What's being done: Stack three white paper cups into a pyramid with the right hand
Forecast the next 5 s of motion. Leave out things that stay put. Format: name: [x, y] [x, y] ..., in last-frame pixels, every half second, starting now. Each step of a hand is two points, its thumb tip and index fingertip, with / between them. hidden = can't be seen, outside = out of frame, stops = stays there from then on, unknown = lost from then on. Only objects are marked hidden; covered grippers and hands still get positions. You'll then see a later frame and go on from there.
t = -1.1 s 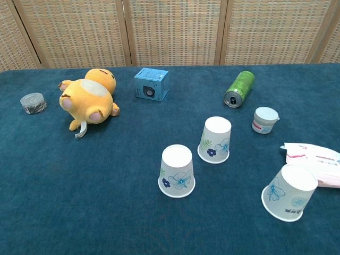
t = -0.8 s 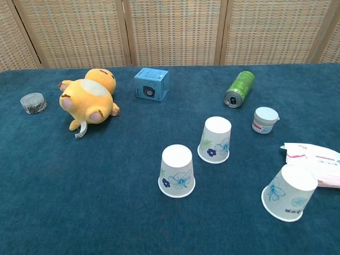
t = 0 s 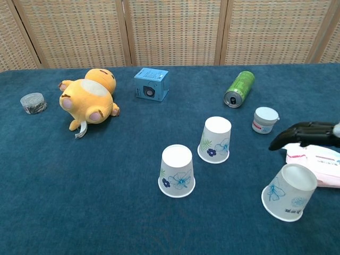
white paper cup with blue flowers and lettering: [289, 192] [289, 192] [289, 192] [280, 184] [253, 174] [223, 169] [212, 165] [213, 168] stops
silver and black robot hand: [339, 199]/[270, 149] [304, 209]/[252, 158] [316, 202]/[276, 164] [297, 190]/[272, 159] [268, 180]/[246, 150] [234, 174]/[214, 146] [222, 170]/[202, 145] [225, 164]/[194, 125] [228, 120]/[202, 83] [220, 135]/[194, 103] [226, 139]/[203, 111]

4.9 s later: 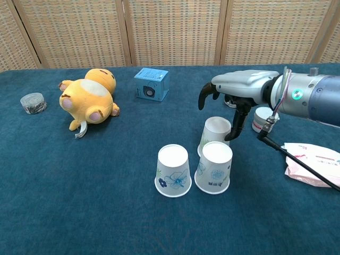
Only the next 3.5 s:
white paper cup with flowers and green leaf: [215, 140] [215, 140] [206, 121] [197, 112] [195, 130] [195, 136] [197, 139] [196, 139]
silver and black robot hand: [225, 139]/[200, 109] [227, 140]/[211, 117] [220, 121]/[208, 97] [215, 111]/[199, 83] [214, 129]/[196, 100] [213, 135]/[194, 106] [217, 137]/[192, 107] [228, 116]/[184, 59]

